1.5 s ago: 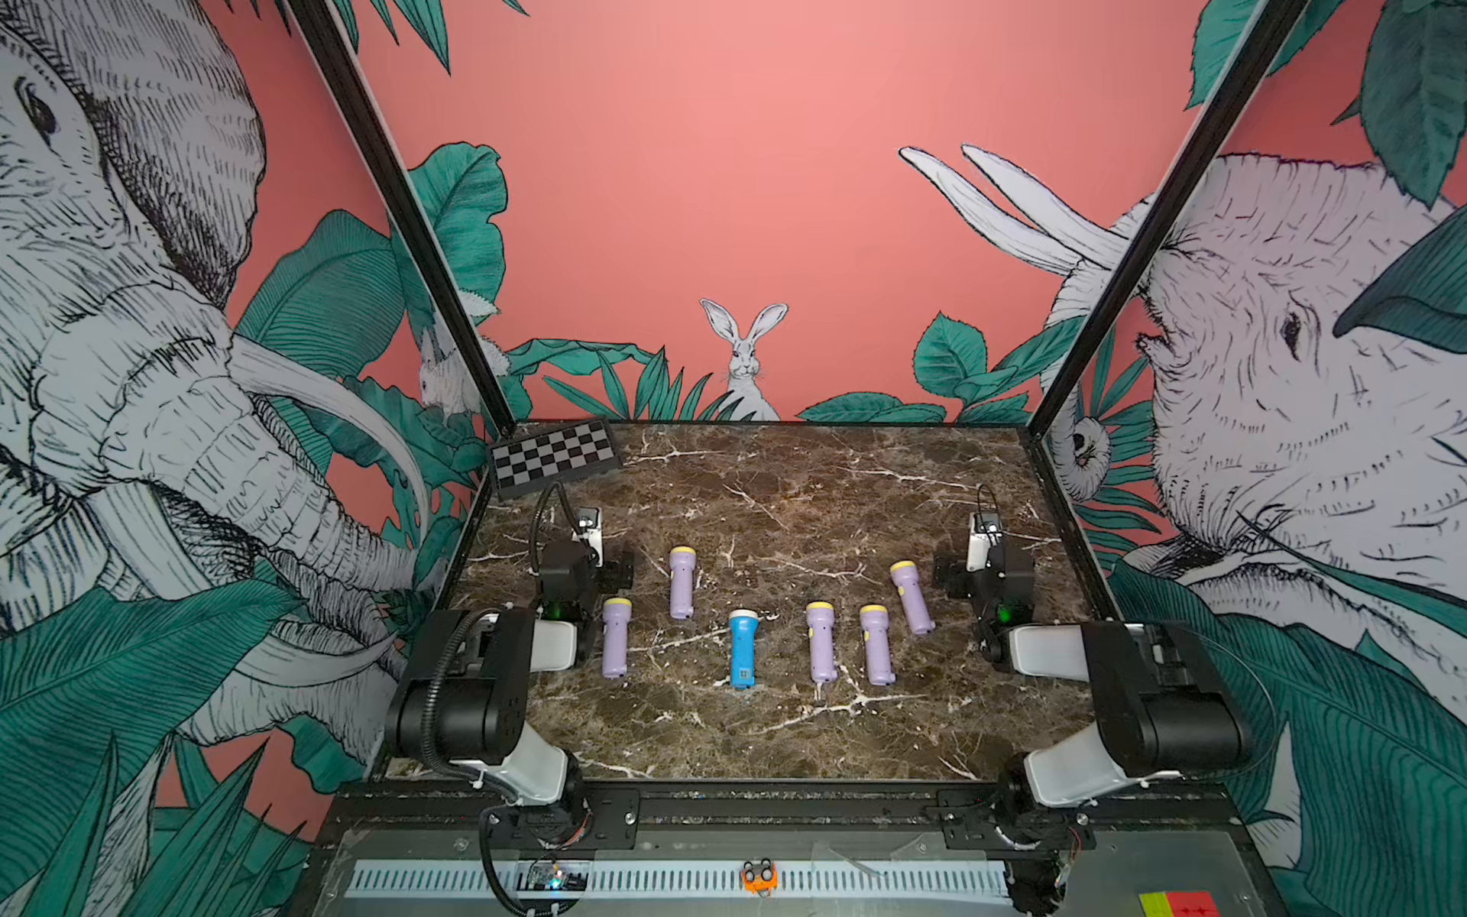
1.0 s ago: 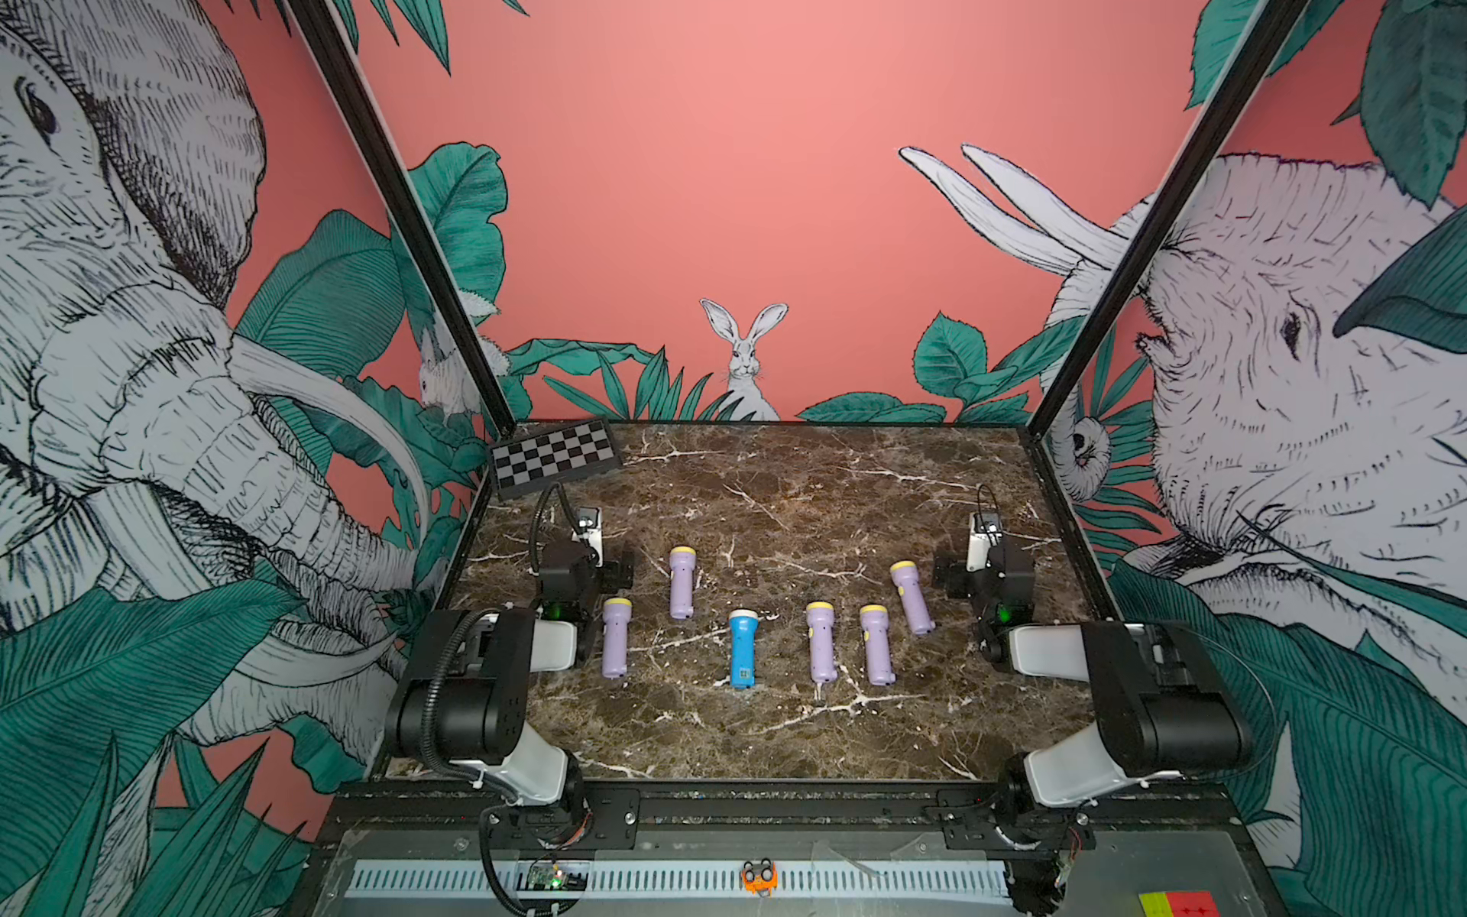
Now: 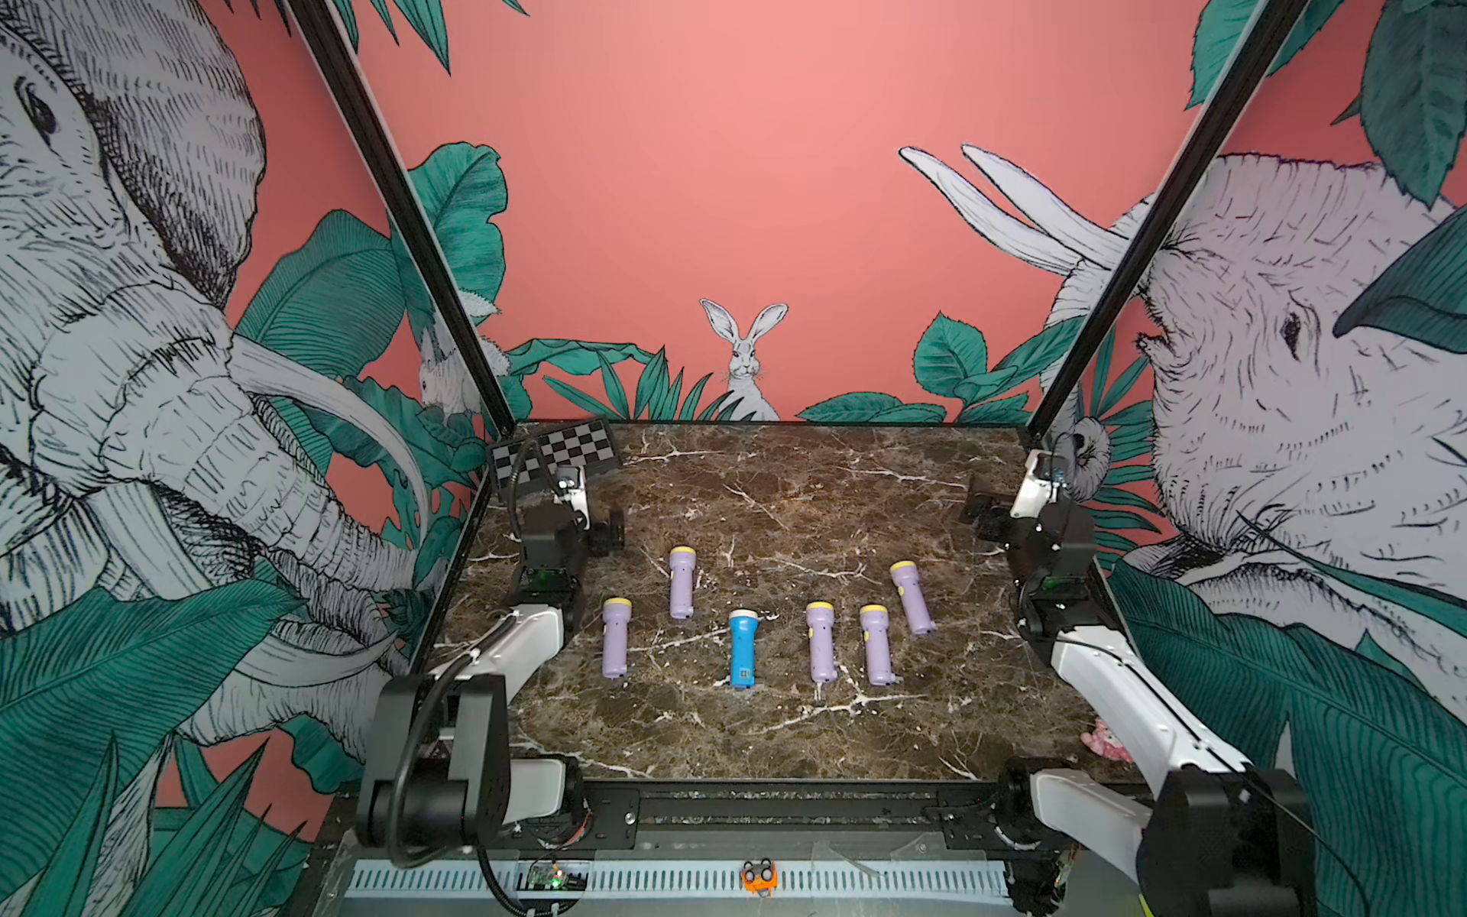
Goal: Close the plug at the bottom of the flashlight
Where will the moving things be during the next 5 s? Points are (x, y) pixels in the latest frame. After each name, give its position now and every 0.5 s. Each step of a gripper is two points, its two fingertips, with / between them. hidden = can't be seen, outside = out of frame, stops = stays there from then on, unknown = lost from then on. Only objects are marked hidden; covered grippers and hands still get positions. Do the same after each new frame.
purple flashlight with yellow rim: (617, 637) (617, 637) (617, 637) (617, 637) (617, 637) (617, 637) (615, 637) (616, 622) (635, 543) (711, 479) (729, 495)
robot's left gripper: (554, 506)/(611, 505) (547, 539)/(597, 508) (555, 669)/(610, 628) (579, 664)/(633, 639) (593, 662)/(634, 648) (598, 664)/(632, 654) (603, 661)/(627, 654) (601, 661)/(622, 655) (640, 562)/(657, 549) (726, 496)/(734, 481) (745, 510)/(750, 495)
robot's right gripper: (973, 474)/(1032, 484) (899, 475)/(933, 498) (821, 540)/(864, 545) (800, 558)/(841, 552) (791, 565)/(833, 555) (787, 569)/(830, 558) (780, 578)/(822, 565) (770, 585)/(812, 570) (761, 607)/(795, 568) (734, 702)/(749, 621) (754, 644)/(785, 569)

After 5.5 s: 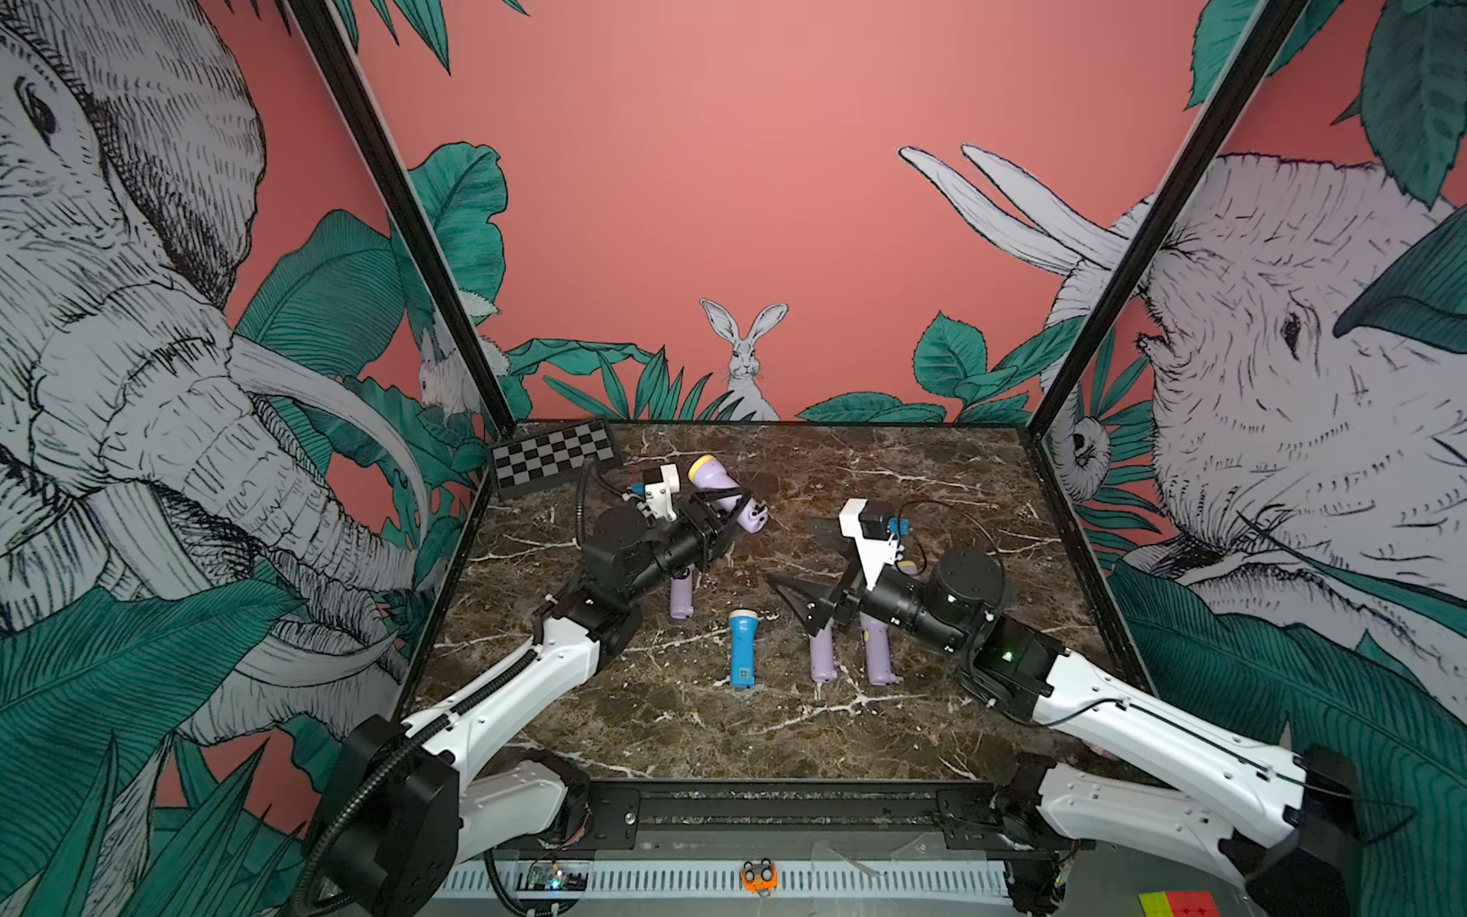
robot's right gripper: (772, 577)/(804, 527) (784, 495)/(797, 516) (774, 499)/(771, 522) (763, 517)/(761, 539) (757, 512)/(755, 534) (758, 509)/(755, 532) (760, 511)/(758, 538) (756, 506)/(759, 536) (746, 509)/(751, 539) stops

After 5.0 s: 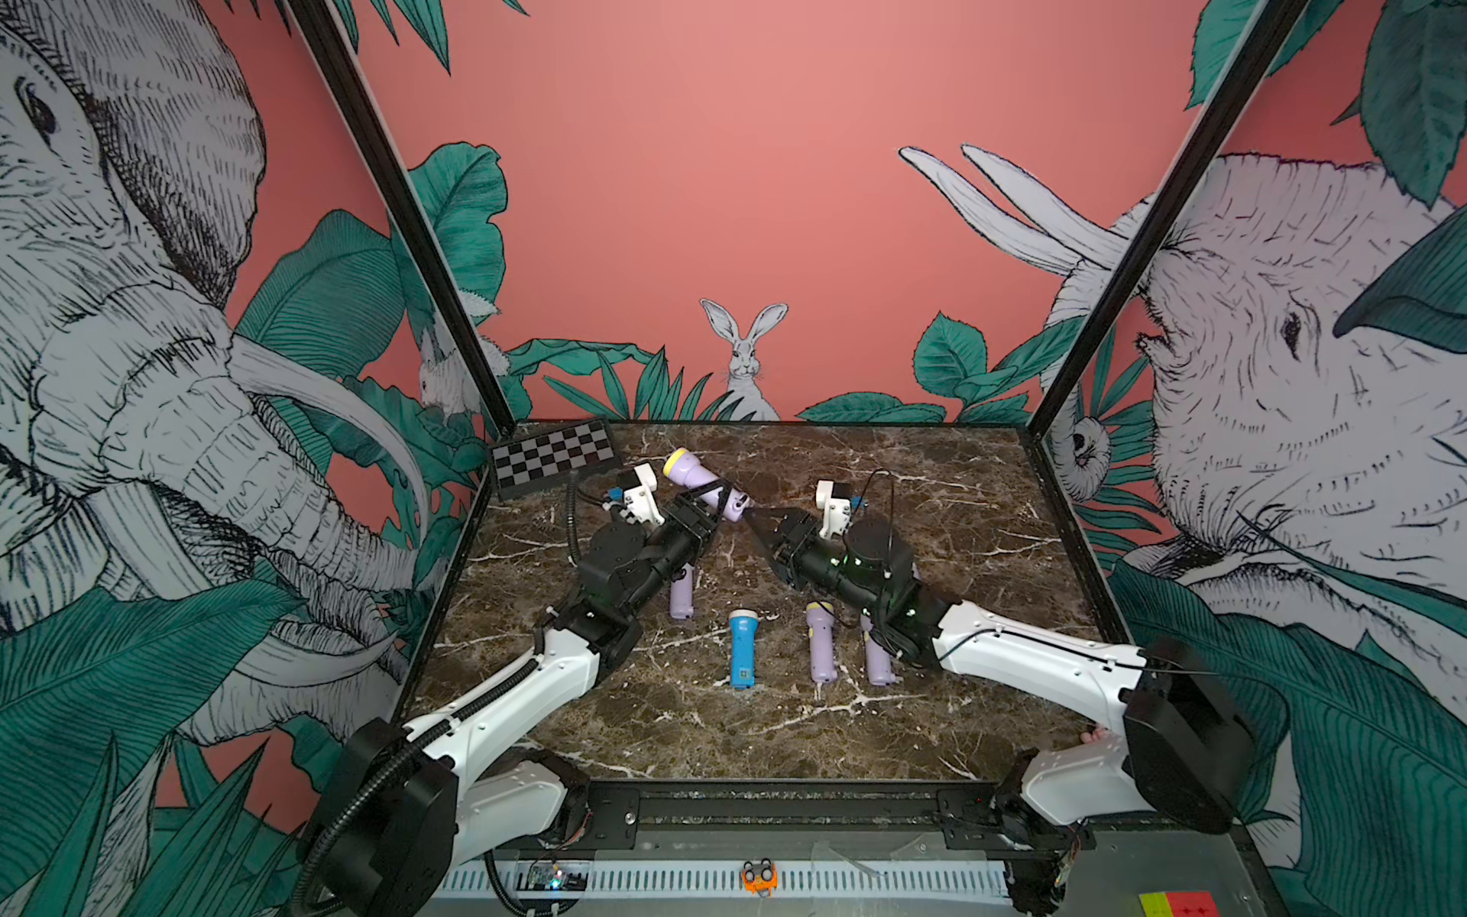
purple flashlight with yellow rim: (706, 484) (711, 465) (713, 465) (745, 500) (747, 530) stops
robot's left gripper: (728, 494)/(731, 483) (735, 475)/(734, 468) (725, 482)/(738, 474) (741, 521)/(760, 518) (743, 547)/(761, 547) (743, 549)/(760, 550) (734, 514)/(779, 516) (659, 528)/(718, 522) (662, 611)/(715, 602) (670, 597)/(709, 594) (666, 592)/(696, 591)
robot's right gripper: (742, 520)/(748, 539) (764, 569)/(779, 590) (814, 519)/(854, 538) (876, 534)/(932, 536) (877, 549)/(933, 549) (875, 552)/(930, 551) (870, 553)/(925, 551) (863, 555)/(918, 551) (845, 563)/(896, 558) (839, 573)/(889, 568) (838, 576)/(888, 570)

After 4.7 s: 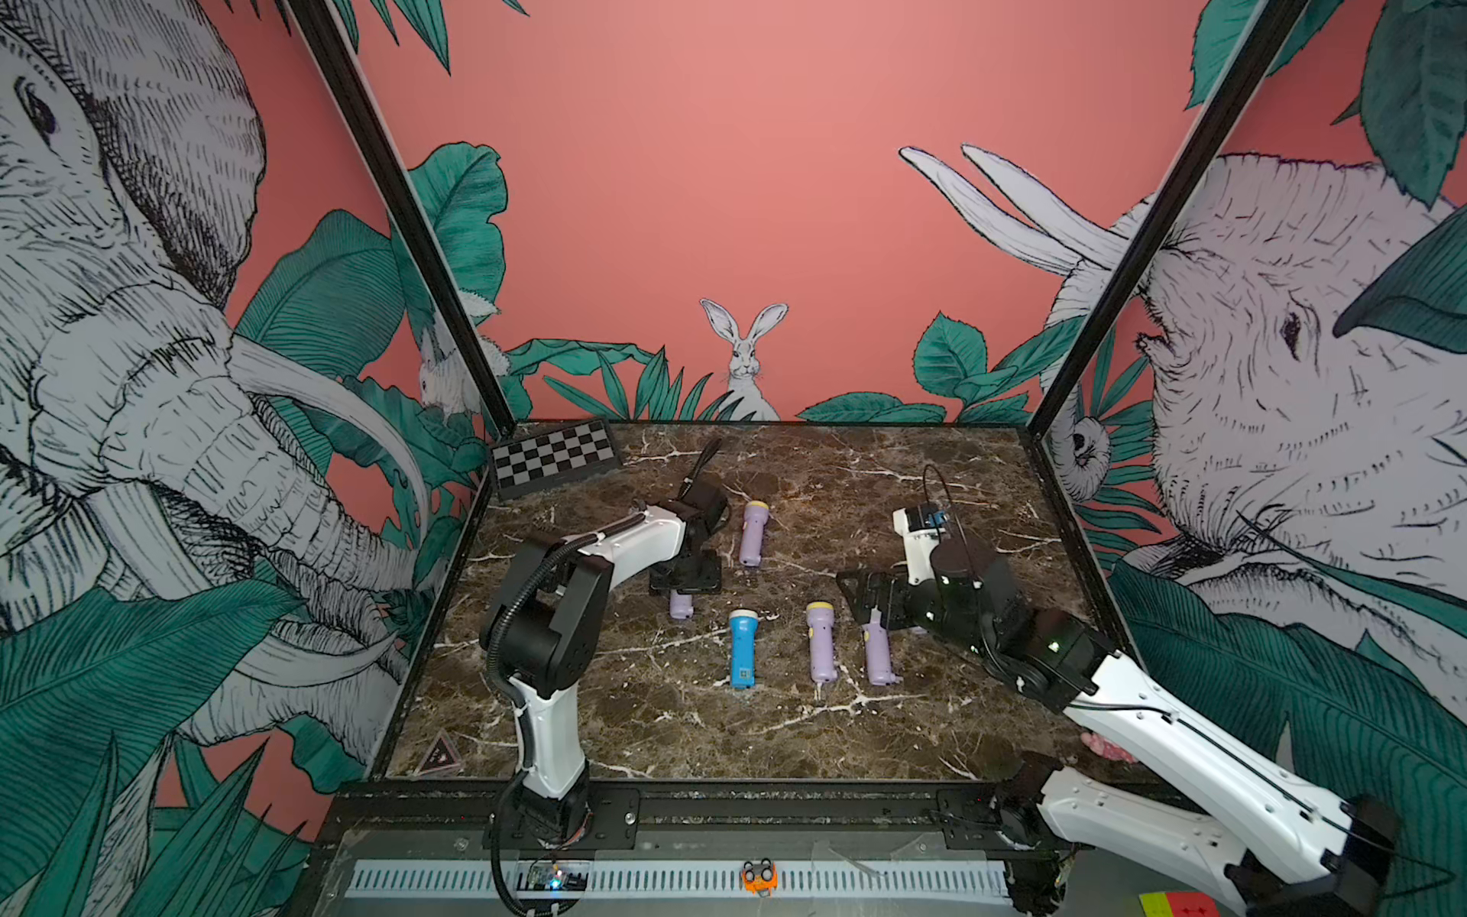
purple flashlight with yellow rim: (681, 582) (681, 577) (681, 572) (696, 550) (722, 509) (735, 486) stops
robot's left gripper: (669, 592)/(707, 590) (669, 591)/(692, 590) (671, 591)/(690, 590) (685, 554)/(704, 549) (734, 512)/(743, 502) (749, 486)/(752, 478) stops
robot's right gripper: (839, 576)/(889, 571) (837, 574)/(887, 569) (835, 575)/(885, 570) (822, 574)/(868, 570) (804, 554)/(824, 572) (795, 538)/(799, 561) (781, 539)/(784, 560) (773, 528)/(777, 550) stops

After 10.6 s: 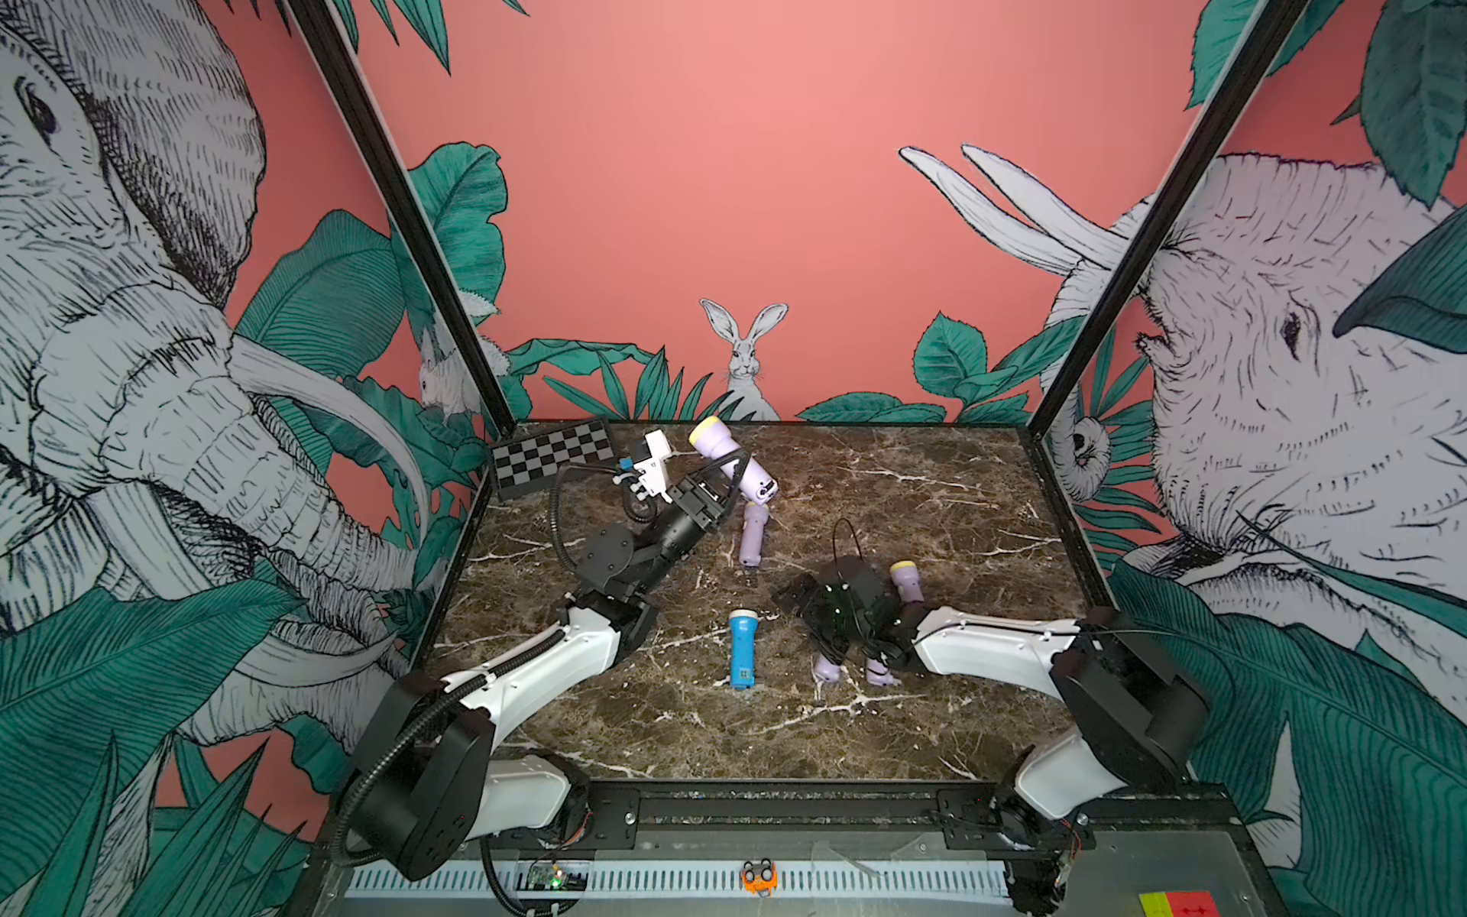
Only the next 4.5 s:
robot's right gripper: (774, 595)/(806, 631) (752, 543)/(781, 572) (764, 547)/(789, 574) (767, 527)/(788, 552) (772, 524)/(792, 548) (764, 518)/(785, 542) (764, 511)/(780, 535) (764, 501)/(769, 525) (765, 499)/(770, 518) (754, 504)/(761, 523)

